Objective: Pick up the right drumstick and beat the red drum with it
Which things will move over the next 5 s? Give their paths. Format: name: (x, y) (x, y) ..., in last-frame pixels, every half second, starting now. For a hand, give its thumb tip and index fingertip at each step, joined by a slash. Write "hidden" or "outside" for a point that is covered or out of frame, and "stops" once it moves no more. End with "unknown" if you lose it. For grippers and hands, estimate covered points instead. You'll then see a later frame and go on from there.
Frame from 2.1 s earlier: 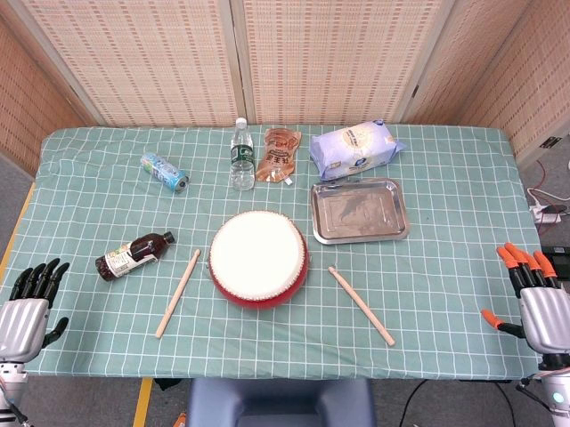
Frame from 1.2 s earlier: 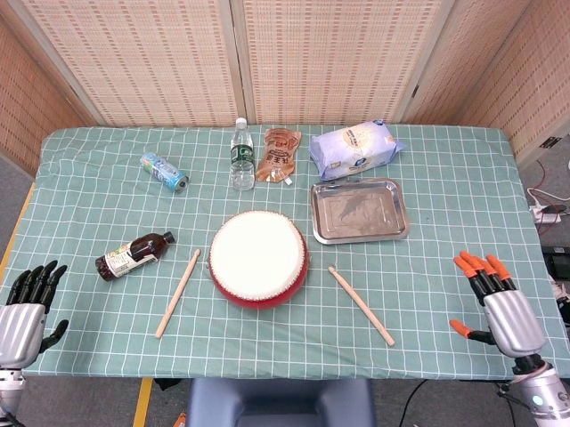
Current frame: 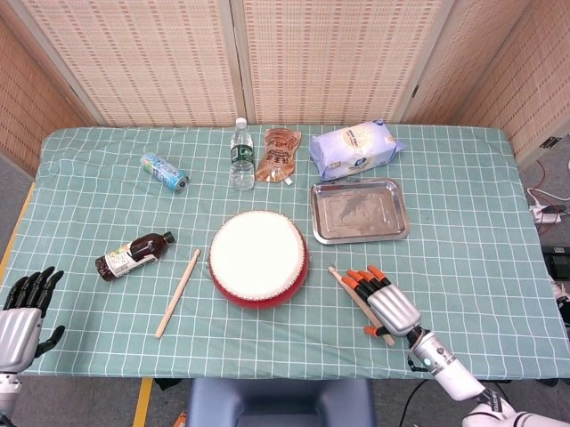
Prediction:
wooden drumstick: (362, 306) (364, 300) (369, 289) (370, 288) (370, 288) (370, 288) (369, 286) (359, 273) (355, 264) (360, 260) (365, 261)
left robot hand: (62, 327)/(61, 272) (64, 328)/(64, 273) (65, 328)/(65, 273) (64, 328)/(64, 273) (60, 330)/(60, 275) (58, 331)/(58, 276) (56, 334)/(56, 279) (56, 334)/(55, 279) (56, 335)/(55, 280) (54, 337)/(52, 281) (50, 337)/(49, 282)
right robot hand: (365, 329)/(343, 278) (376, 313)/(359, 261) (386, 294)/(373, 243) (362, 303)/(348, 266) (352, 296)/(343, 279) (348, 296)/(341, 284) (346, 293)/(342, 284) (346, 281)/(342, 272) (355, 262)/(353, 251) (364, 253)/(361, 243) (362, 259)/(357, 247)

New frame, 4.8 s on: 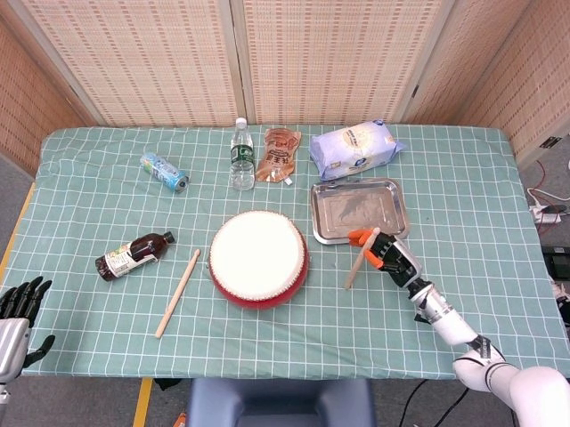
wooden drumstick: (362, 259) (370, 265) (368, 267) (363, 269) (360, 270) (350, 269) (348, 272) (342, 255) (329, 235) (316, 224) (315, 224)
right robot hand: (366, 253)/(361, 243) (356, 268)/(353, 253) (345, 287)/(348, 272) (339, 295)/(351, 284) (335, 301)/(354, 291) (330, 293)/(354, 290) (332, 282)/(355, 288) (337, 263)/(354, 269) (335, 242)/(347, 246) (325, 229)/(336, 234) (322, 229)/(333, 233)

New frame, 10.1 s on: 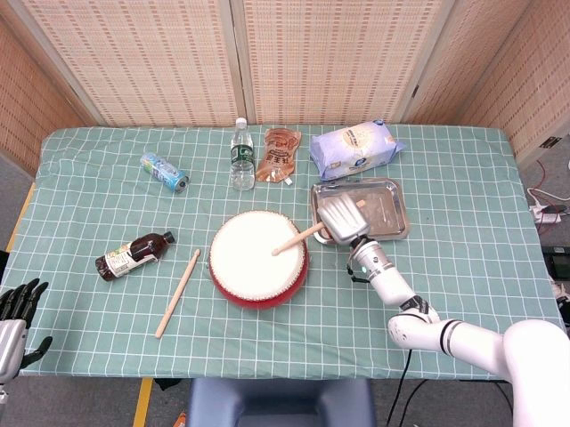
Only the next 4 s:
wooden drumstick: (318, 228) (314, 225) (316, 225) (313, 222) (316, 223) (332, 209) (364, 202) (352, 214) (344, 196)
right robot hand: (323, 230)/(334, 233) (319, 229)/(331, 232) (320, 229)/(332, 232) (319, 226)/(331, 229) (323, 226)/(334, 229) (339, 214)/(350, 217) (368, 209)/(375, 207) (356, 220)/(356, 193) (361, 216)/(360, 175)

